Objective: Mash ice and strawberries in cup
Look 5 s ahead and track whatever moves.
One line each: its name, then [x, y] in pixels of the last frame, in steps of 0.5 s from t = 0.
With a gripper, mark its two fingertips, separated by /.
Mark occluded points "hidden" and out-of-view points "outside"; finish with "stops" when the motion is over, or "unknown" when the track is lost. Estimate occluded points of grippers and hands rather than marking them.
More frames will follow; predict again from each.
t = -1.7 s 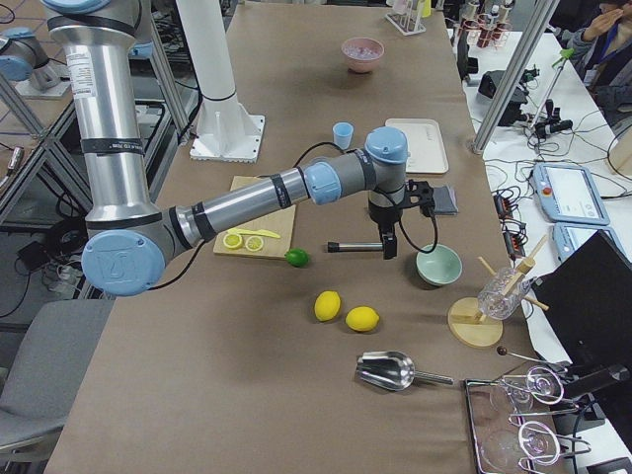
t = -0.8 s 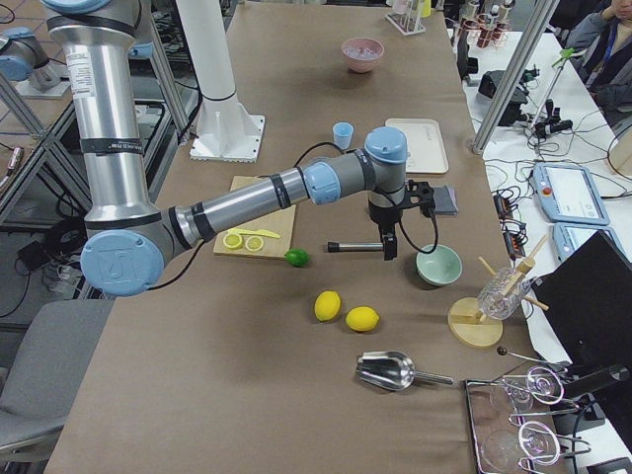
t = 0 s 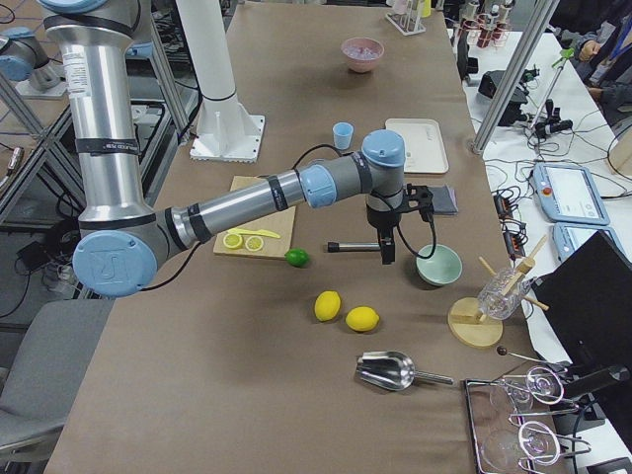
robot's left gripper: outside outside outside outside/[380, 6] [373, 31]/[371, 38] [370, 49]/[368, 57] [371, 52]/[368, 60] stops
robot's right gripper: [382, 235]/[387, 263] [383, 233]/[388, 261] [382, 234]/[387, 262] [380, 236]/[385, 264] [379, 242]/[384, 270] stops

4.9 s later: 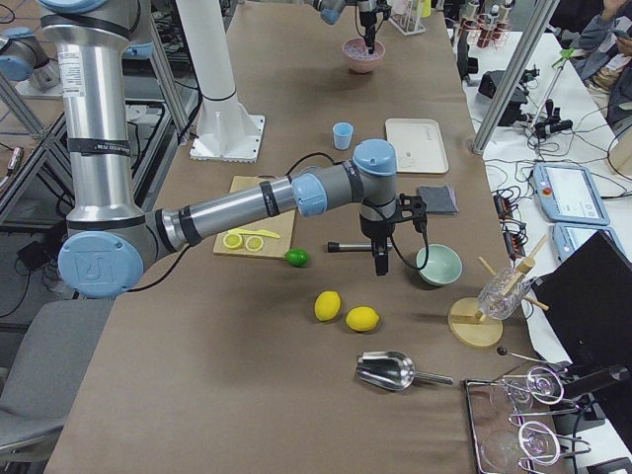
clear ice cube: [370, 55] [370, 55] [370, 55] [370, 55] [373, 52] [376, 48] [378, 47] [380, 60] [381, 73] [374, 89] [363, 106]
robot's left gripper: [369, 58]/[368, 59] [371, 53]/[368, 61] [371, 57]/[367, 65] [370, 61]/[368, 66] [369, 62]/[368, 64] [370, 58]/[368, 60] [375, 48]/[374, 50] [381, 54]/[379, 55] [379, 75]/[377, 76] [369, 95]/[367, 96] [354, 114]/[352, 115]

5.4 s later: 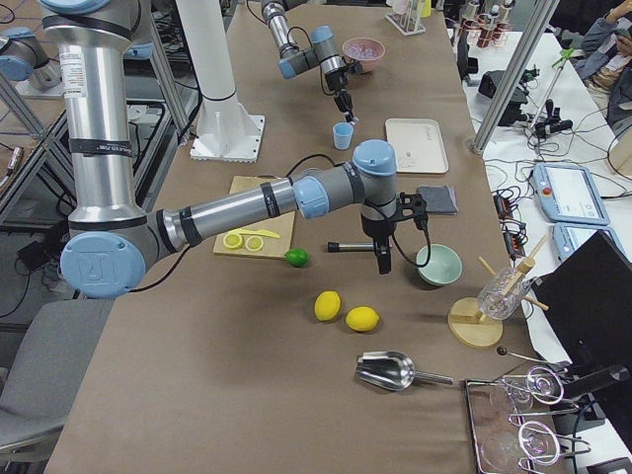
robot's left gripper: [350, 125]/[348, 126] [348, 127]/[346, 128] [346, 127]/[343, 128] [350, 118]/[343, 119] [369, 92]/[364, 93] [379, 62]/[372, 62] [379, 46]/[370, 47] [371, 49]/[363, 50] [367, 54]/[360, 56] [364, 62]/[357, 64] [362, 63]/[355, 65]
robot's right gripper: [379, 245]/[384, 272] [377, 247]/[382, 275] [374, 250]/[379, 278] [373, 251]/[378, 279] [372, 250]/[377, 278] [368, 242]/[374, 270] [366, 234]/[372, 262] stops

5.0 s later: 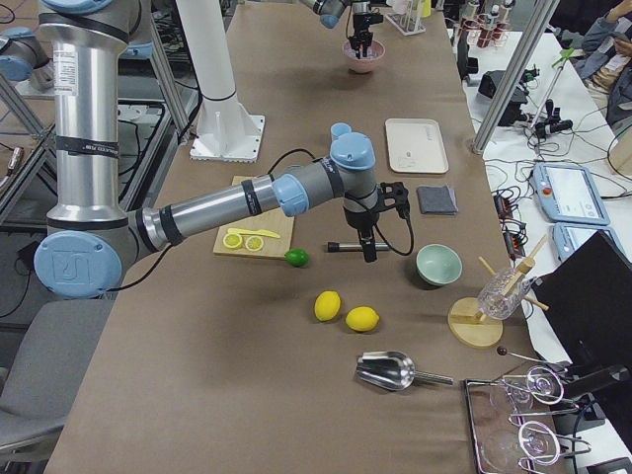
clear ice cube: [359, 55] [359, 55] [359, 55] [359, 55] [359, 55] [359, 55] [359, 55] [358, 54] [358, 53] [366, 53] [372, 62]
robot's left gripper: [362, 63]/[355, 65] [358, 64]/[357, 65] [358, 62]/[358, 62] [361, 59]/[355, 61] [363, 57]/[352, 61] [362, 57]/[351, 62] [360, 59]/[350, 63] [358, 62]/[354, 63] [357, 59]/[353, 60] [364, 58]/[360, 59] [376, 62]/[372, 63]

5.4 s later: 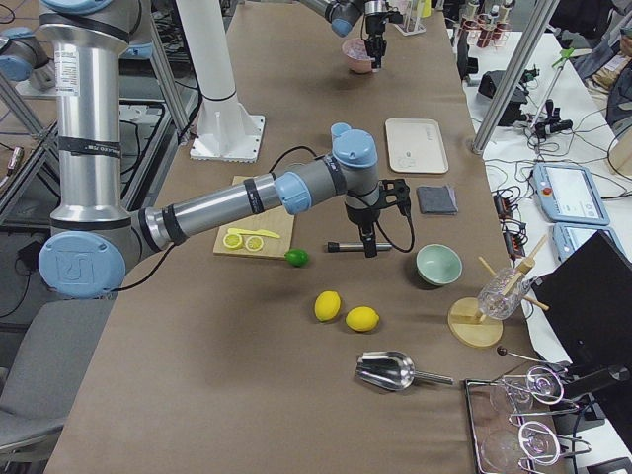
clear ice cube: [376, 70] [361, 90] [346, 110] [343, 115] [340, 121] hidden hidden hidden hidden hidden hidden
robot's left gripper: [375, 74]/[371, 75] [362, 94]/[358, 94] [346, 114]/[342, 115] [337, 126]/[334, 127] [338, 128]/[334, 128] [339, 128]/[336, 128] [346, 120]/[336, 122] [368, 100]/[356, 103] [381, 81]/[368, 85] [385, 61]/[373, 64] [384, 53]/[371, 57]

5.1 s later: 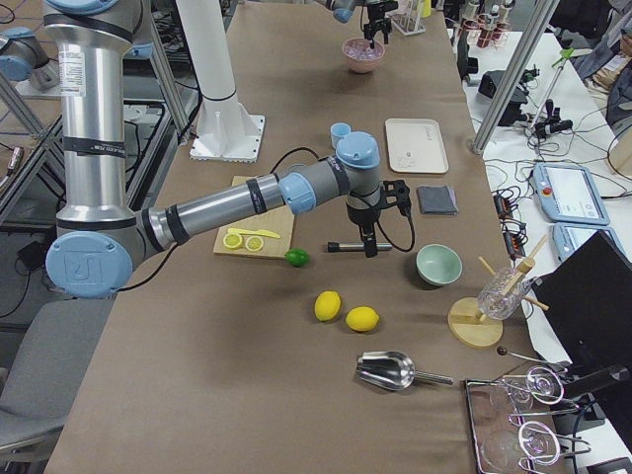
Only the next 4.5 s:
clear ice cube: [363, 55] [363, 55] [363, 55] [363, 55] [363, 55] [363, 55] [363, 55] [367, 51] [373, 53] [380, 57]
robot's left gripper: [382, 51]/[369, 55] [378, 50]/[365, 54] [374, 53]/[360, 56] [370, 59]/[356, 62] [368, 61]/[354, 64] [367, 62]/[353, 65] [362, 64]/[357, 65] [365, 58]/[360, 59] [372, 56]/[368, 57] [379, 59]/[376, 59]

